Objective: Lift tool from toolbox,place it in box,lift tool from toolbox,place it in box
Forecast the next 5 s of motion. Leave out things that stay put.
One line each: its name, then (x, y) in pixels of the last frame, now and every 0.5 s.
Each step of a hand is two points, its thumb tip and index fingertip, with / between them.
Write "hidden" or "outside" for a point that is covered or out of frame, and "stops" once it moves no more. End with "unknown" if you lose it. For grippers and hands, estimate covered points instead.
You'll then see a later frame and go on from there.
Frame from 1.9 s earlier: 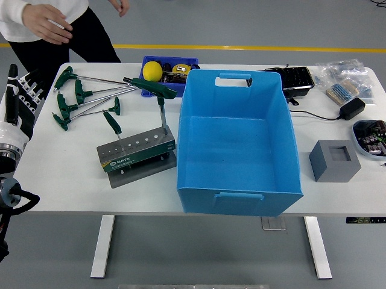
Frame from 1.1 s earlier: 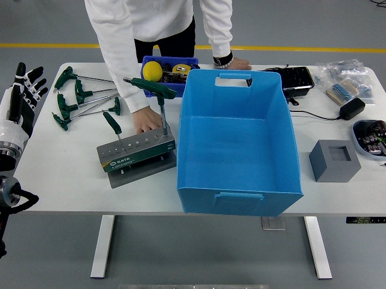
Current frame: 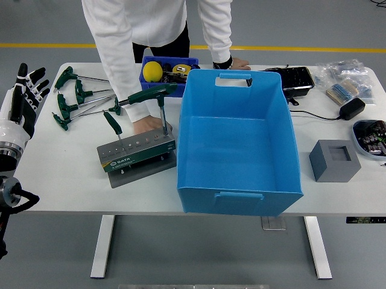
black and white robot hand: (24, 64)/(44, 70) (106, 46)/(104, 36) (184, 82)/(159, 44) (184, 101)/(157, 66) (184, 104)/(157, 79) (184, 98)/(154, 81) (182, 99)/(152, 82) (183, 101)/(152, 84) (183, 101)/(151, 85) (175, 102)/(145, 85) (174, 100)/(147, 83)

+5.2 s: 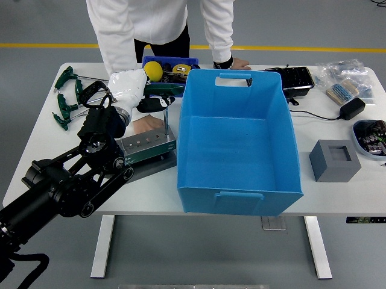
large green T-handle hex key: (159, 105) (159, 99) (160, 92) (164, 76) (178, 49) (223, 70) (259, 114) (270, 147) (271, 174) (267, 197) (270, 200)
black and white robot hand: (174, 99)/(148, 82) (172, 91)/(147, 76) (173, 85)/(148, 67) (177, 69)/(151, 50) (192, 41)/(162, 20) (237, 63)/(209, 39) (273, 110)/(250, 85) (283, 130)/(266, 113) (279, 122)/(267, 107) (270, 102)/(262, 81) (229, 99)/(216, 80)
human hand on the left: (169, 129)/(159, 135) (176, 129)/(162, 134) (177, 126)/(163, 132) (177, 126)/(165, 132) (155, 106)/(146, 118) (135, 89)/(123, 105) (133, 89)/(117, 105) (142, 110)/(126, 124) (149, 123)/(135, 134) (152, 126)/(139, 134) (151, 128)/(141, 134)
human hand on the right: (232, 70)/(246, 70) (232, 70)/(246, 70) (232, 70)/(246, 70) (232, 70)/(246, 70) (232, 70)/(246, 70) (226, 44)/(236, 49) (242, 36)/(246, 42) (247, 41)/(248, 45) (245, 58)/(250, 65) (255, 86)/(263, 101) (256, 176)/(273, 185)

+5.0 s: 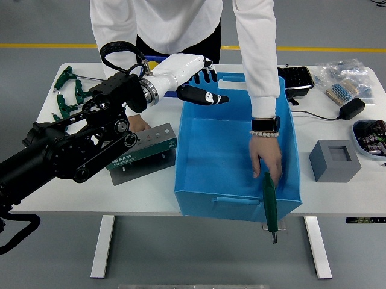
large green T-handle hex key: (270, 200) (265, 163) (250, 166) (245, 170) stops
black and white robot hand: (229, 99)/(216, 80) (191, 104)/(175, 89) (140, 62)/(120, 59) (37, 66)/(34, 81) (36, 108)/(54, 121) (61, 127)/(88, 137) (95, 142)/(124, 153) (91, 136)/(116, 148) (93, 134)/(117, 146) (95, 126)/(119, 139) (92, 117)/(116, 131)
human hand on the right: (256, 176)/(273, 185) (243, 137)/(252, 143) (236, 126)/(243, 136) (229, 123)/(238, 134) (218, 97)/(230, 112) (215, 81)/(227, 100) (216, 82)/(226, 100) (216, 77)/(228, 96) (224, 65)/(234, 78) (234, 62)/(244, 64) (235, 72)/(248, 72)

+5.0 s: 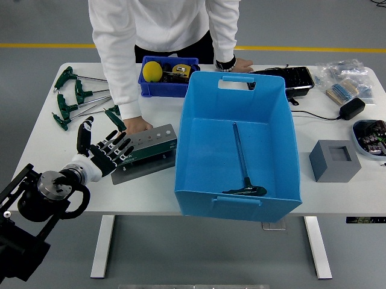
small green T-handle hex key: (118, 131) (118, 131) (118, 129) (118, 123) (114, 113) (108, 102) (108, 100) (100, 92) (104, 80) (142, 73) (201, 104)
black and white robot hand: (92, 117)/(116, 131) (95, 113)/(118, 128) (97, 108)/(118, 125) (96, 100)/(121, 113) (92, 86)/(119, 99) (87, 68)/(112, 87) (98, 61)/(109, 85) (111, 66)/(107, 88) (129, 63)/(115, 75) (173, 77)/(153, 75) (224, 122)/(207, 106)
human hand on the left: (153, 128)/(141, 134) (153, 128)/(141, 134) (146, 92)/(132, 102) (129, 32)/(119, 37) (122, 9)/(117, 9) (126, 11)/(123, 13) (103, 4)/(101, 6) outside outside outside outside
human hand on the right: (235, 72)/(248, 72) (235, 72)/(248, 72) (235, 72)/(248, 72) (237, 54)/(245, 58) (236, 40)/(240, 45) (232, 35)/(235, 40) (190, 16)/(193, 21) outside outside outside outside

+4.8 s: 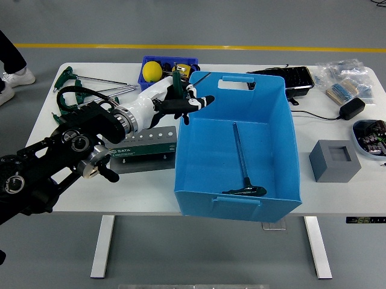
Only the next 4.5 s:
small green T-handle hex key: (184, 84) (227, 134) (225, 150) (208, 185) stops
black and white robot hand: (213, 98)/(192, 89) (239, 157)/(229, 131) (234, 159)/(230, 134) (233, 158)/(229, 134) (219, 99)/(211, 82) (173, 53)/(169, 49) (100, 47)/(108, 55) (76, 76)/(79, 80) (86, 108)/(76, 102) (80, 114)/(66, 105)

